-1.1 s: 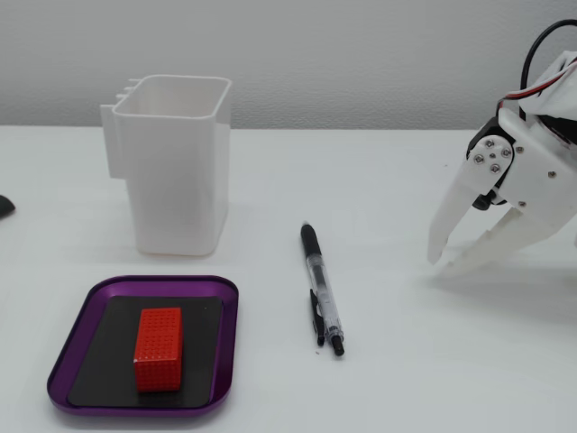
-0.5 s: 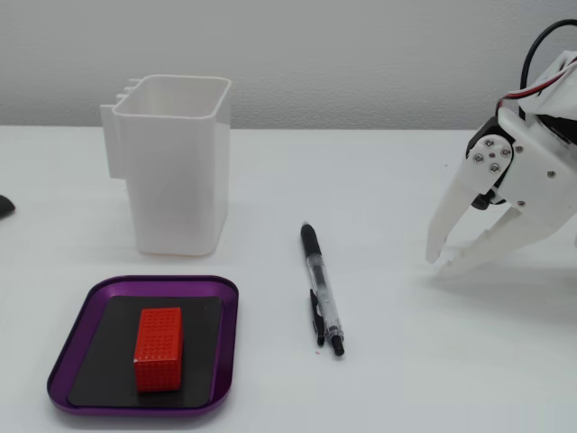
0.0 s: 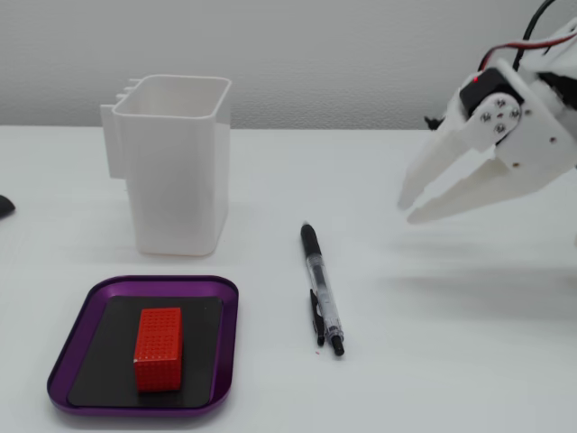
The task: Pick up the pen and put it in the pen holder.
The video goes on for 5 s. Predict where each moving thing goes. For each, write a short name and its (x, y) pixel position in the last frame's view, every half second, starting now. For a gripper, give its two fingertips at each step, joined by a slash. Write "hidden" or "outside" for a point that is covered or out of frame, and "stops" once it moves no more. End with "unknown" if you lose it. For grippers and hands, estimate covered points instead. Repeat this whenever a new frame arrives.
black and clear pen: (322, 288) (322, 288) (322, 288) (330, 288) (339, 288) (322, 226) (303, 164) hidden (124, 31) (127, 112) (153, 163)
white robot gripper: (402, 207)/(409, 221) (334, 245)/(381, 254) (266, 282)/(353, 288) (293, 287)/(356, 293) (319, 292)/(359, 298) (310, 227)/(339, 235) (296, 161)/(318, 170) outside outside (117, 72)/(122, 97) (162, 95)/(171, 125)

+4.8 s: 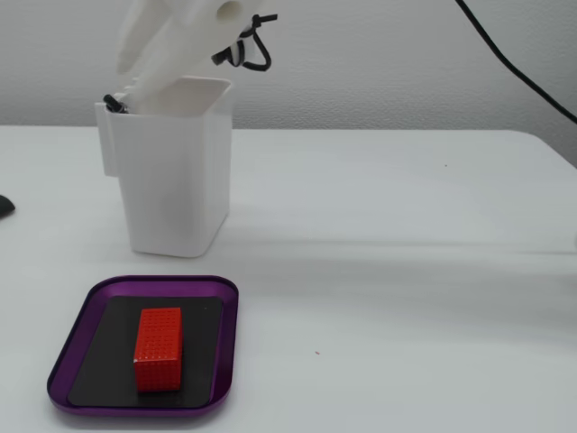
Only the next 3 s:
white robot gripper: (121, 71)/(124, 102) (225, 130)/(241, 160) (329, 188)/(357, 219) (403, 236)/(429, 260) (426, 263)/(436, 275) (429, 267)/(439, 278) (431, 271)/(441, 282)

